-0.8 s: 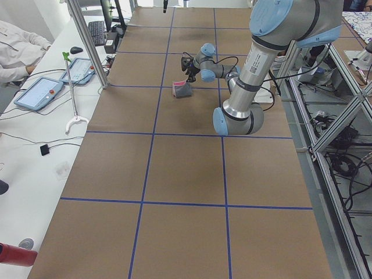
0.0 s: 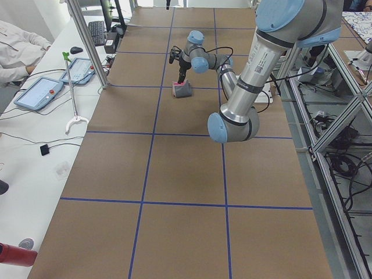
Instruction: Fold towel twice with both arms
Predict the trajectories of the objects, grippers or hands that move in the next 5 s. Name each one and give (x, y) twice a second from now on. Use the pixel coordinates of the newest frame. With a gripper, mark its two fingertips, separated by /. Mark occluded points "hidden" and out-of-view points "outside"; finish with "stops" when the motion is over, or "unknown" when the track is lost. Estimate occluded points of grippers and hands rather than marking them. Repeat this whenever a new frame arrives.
robot's left gripper: (179, 83)/(180, 73) (161, 103)/(166, 92) (147, 138)/(156, 124) (146, 182)/(156, 164) (159, 210)/(165, 188) (164, 216)/(169, 193) stops
robot's right gripper: (170, 11)/(170, 5) (179, 8)/(179, 3) (182, 8)/(183, 3) (184, 9)/(185, 4) (183, 9)/(184, 4) (182, 9)/(183, 4) (181, 8)/(182, 3) stops

